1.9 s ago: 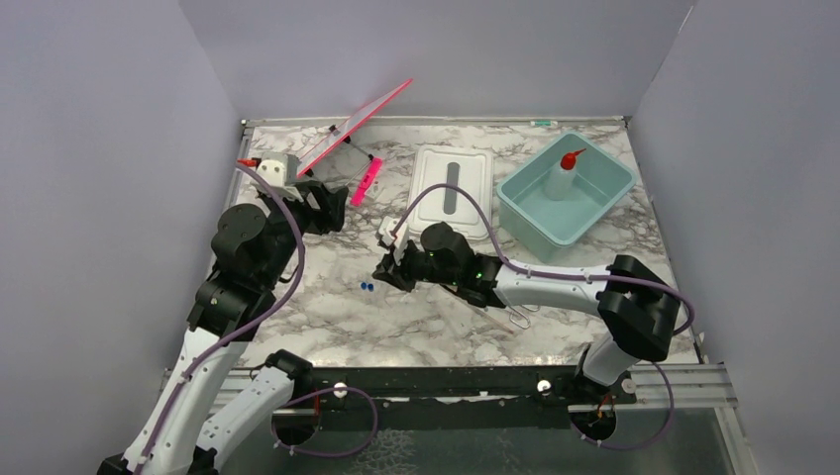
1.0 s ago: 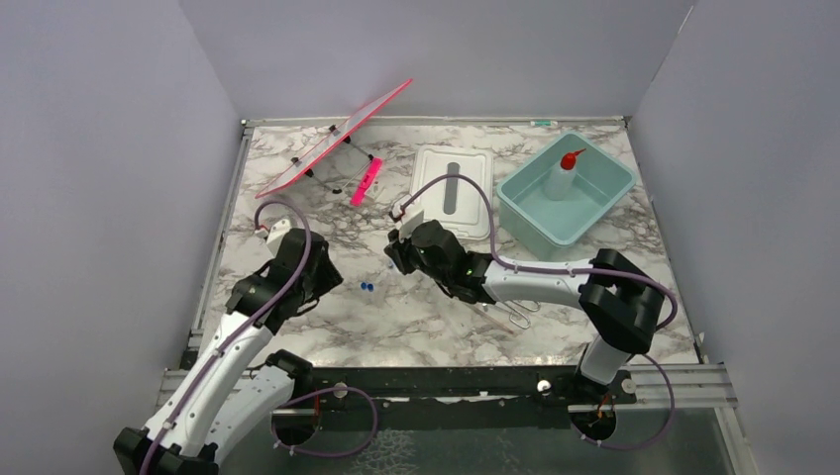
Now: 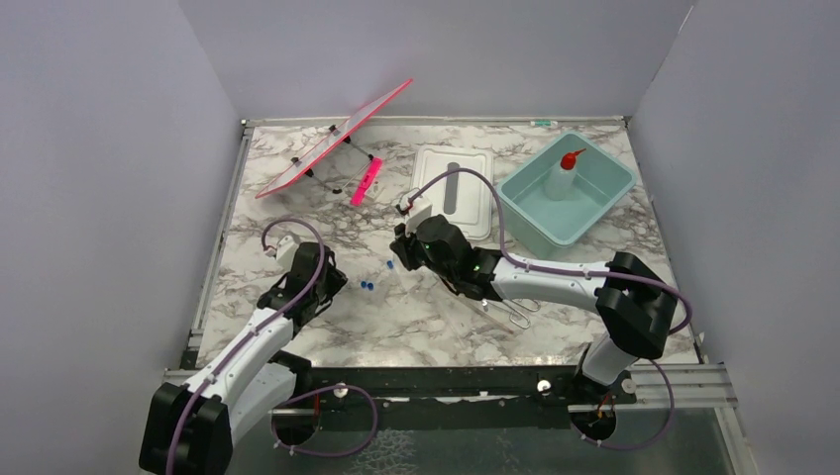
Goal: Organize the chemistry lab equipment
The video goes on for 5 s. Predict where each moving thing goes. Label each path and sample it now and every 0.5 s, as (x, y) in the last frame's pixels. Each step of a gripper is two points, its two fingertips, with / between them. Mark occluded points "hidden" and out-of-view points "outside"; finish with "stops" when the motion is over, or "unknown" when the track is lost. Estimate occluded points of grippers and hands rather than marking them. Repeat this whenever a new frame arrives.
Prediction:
robot's left gripper: (333, 282)/(342, 273) (337, 268)/(343, 263) (340, 258)/(349, 251) (331, 266)/(341, 259) (328, 266)/(338, 259) (326, 266)/(337, 258) (323, 261)/(336, 252) (316, 244)/(335, 235) (320, 247)/(340, 239) stops
robot's right gripper: (392, 244)/(395, 242) (386, 260)/(388, 258) (376, 272)/(378, 269) (374, 281)/(375, 277) (375, 283)/(376, 279) (373, 289)/(377, 277) (377, 268)/(386, 251) (390, 254)/(401, 247) (387, 274)/(394, 269) (388, 281)/(393, 275) (380, 286)/(385, 280)

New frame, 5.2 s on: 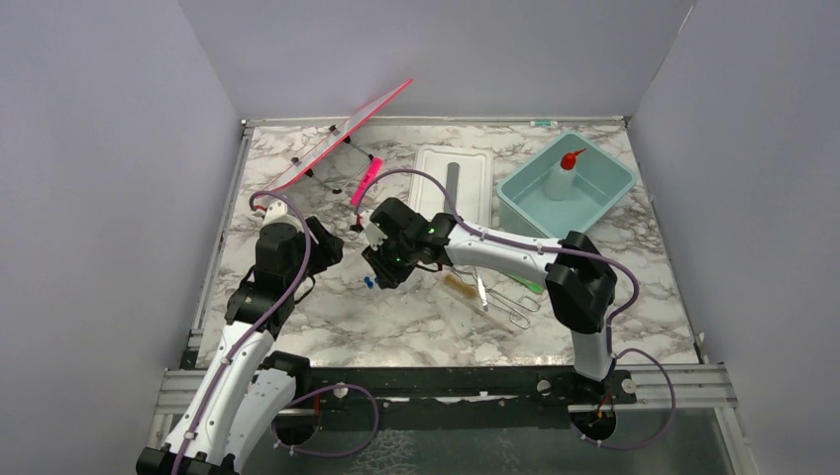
blue-capped test tube: hidden hidden (392, 264) (392, 266) (396, 269) (394, 251) (390, 228) (387, 210) (383, 211) hidden (381, 219)
robot's left gripper: (320, 248)/(340, 240) (319, 248)/(340, 240) (318, 250)/(339, 243) (318, 249)/(340, 242) (318, 249)/(340, 241) (327, 232)/(355, 225) (369, 219)/(386, 219) (393, 219)/(396, 220) (391, 215)/(394, 217) (392, 215)/(394, 219) (388, 225)/(390, 229)
robot's right gripper: (381, 287)/(385, 280) (395, 285)/(403, 277) (392, 257)/(403, 252) (390, 268)/(403, 261) (395, 265)/(399, 262) (404, 248)/(407, 247) (389, 192)/(392, 191) (379, 199)/(381, 198) (374, 201)/(390, 197) (380, 209)/(390, 206) (380, 211)/(383, 210)

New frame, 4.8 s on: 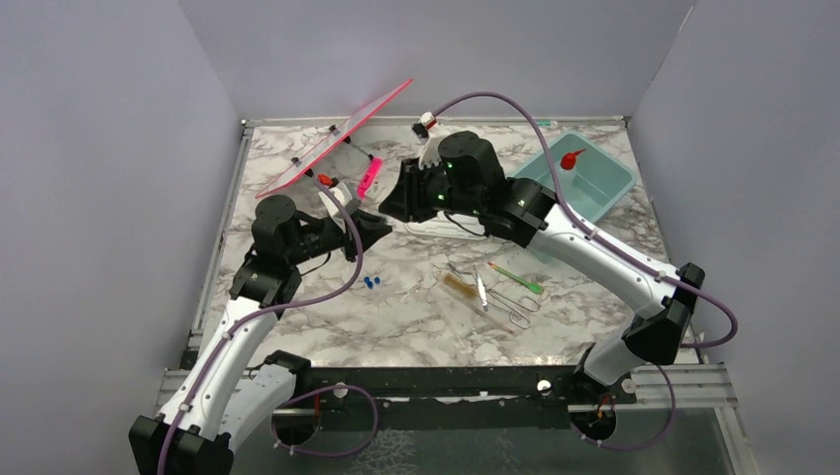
blue-capped test tube: (383, 218) (378, 220) (391, 255) hidden hidden hidden hidden hidden (387, 279) (387, 279) hidden
robot's left gripper: (390, 222)/(392, 226) (374, 215)/(390, 234) (311, 209)/(340, 209) (301, 216)/(331, 210) stops
robot's right gripper: (380, 208)/(385, 206) (381, 211)/(384, 210) (388, 250)/(389, 246) (378, 272)/(379, 269) (378, 276)/(379, 273) (379, 276)/(379, 273) (381, 279)/(382, 273) (379, 281)/(383, 266) (389, 285)/(394, 275) stops

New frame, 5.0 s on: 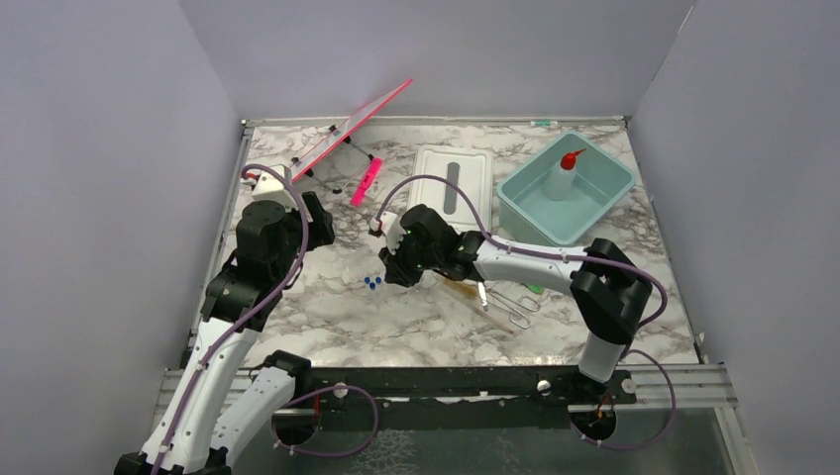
robot's left gripper: (298, 219)/(329, 214) (298, 219)/(329, 214) (298, 220)/(329, 215) (299, 218)/(333, 214) (319, 216)/(355, 220) (340, 211)/(373, 221) (341, 209)/(375, 219) (342, 209)/(375, 220) (338, 205)/(372, 214) (341, 190)/(375, 200) (348, 183)/(382, 193)
robot's right gripper: (386, 280)/(388, 276) (383, 278)/(385, 275) (381, 276)/(385, 269) (399, 252)/(408, 245) (473, 282)/(485, 278) (482, 300)/(491, 295) (478, 300)/(483, 297) (477, 295)/(477, 295) (474, 231)/(474, 231) (550, 153)/(550, 153) (563, 205)/(563, 205)

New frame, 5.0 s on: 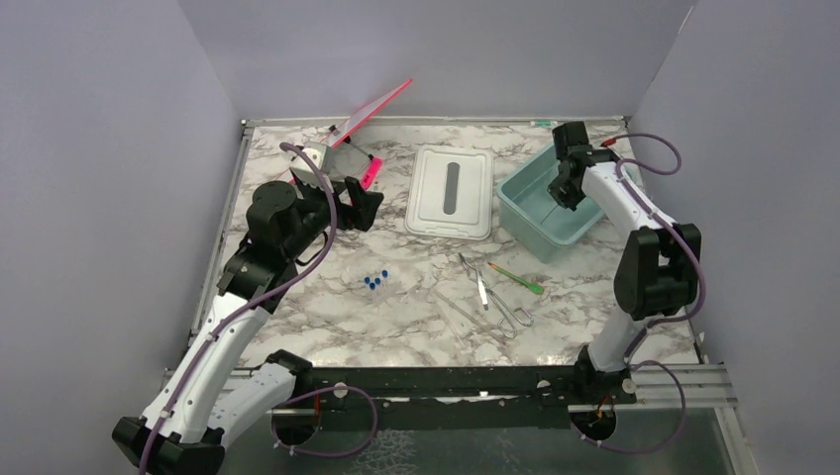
metal tweezers: (480, 289) (480, 289) (480, 289) (480, 289) (480, 289) (478, 289) (471, 289) (458, 280) (467, 227) (566, 190) (556, 213)
metal crucible tongs: (495, 297) (495, 297) (495, 297) (495, 297) (495, 297) (491, 297) (482, 297) stops
robot's right gripper: (563, 202)/(563, 202) (554, 213)/(562, 223) (563, 185)/(576, 197) (503, 235)/(521, 238) (475, 281)/(483, 280) (474, 276)/(478, 275) (468, 274)/(469, 274) (453, 263)/(453, 263) (471, 205)/(471, 205) (579, 171)/(579, 171) (567, 203)/(567, 203)

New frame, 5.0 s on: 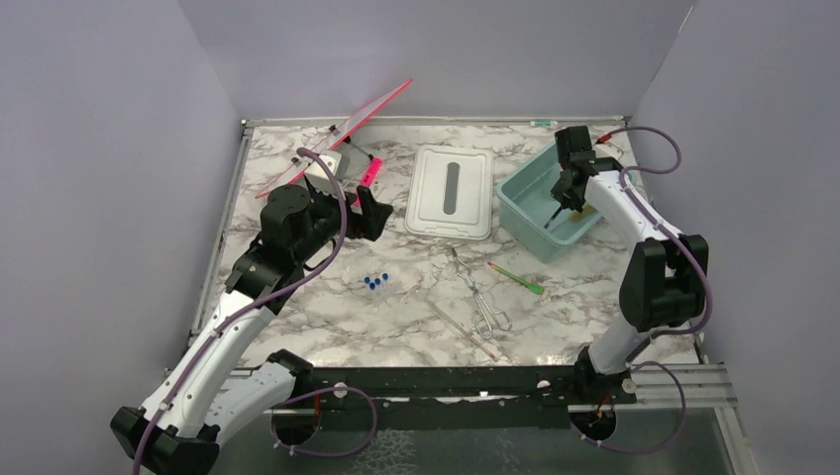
metal crucible tongs: (478, 295) (478, 295) (478, 295) (478, 295) (478, 295) (479, 289) (481, 281) (483, 273) (477, 261) (471, 248) (464, 234)
robot's left gripper: (360, 195)/(392, 206) (360, 194)/(393, 205) (361, 193)/(393, 204) (359, 188)/(392, 200) (356, 189)/(389, 202) (356, 188)/(389, 201) (372, 187)/(401, 201) (405, 208)/(428, 218) (456, 218)/(473, 221) (474, 215)/(474, 215) (470, 197)/(470, 197)
robot's right gripper: (567, 203)/(567, 203) (562, 215)/(566, 218) (561, 182)/(575, 192) (473, 226)/(493, 227) (450, 255)/(463, 252) (446, 254)/(455, 250) (458, 246)/(458, 246) (468, 207)/(468, 207) (471, 186)/(471, 186) (467, 188)/(467, 188) (463, 223)/(485, 220)

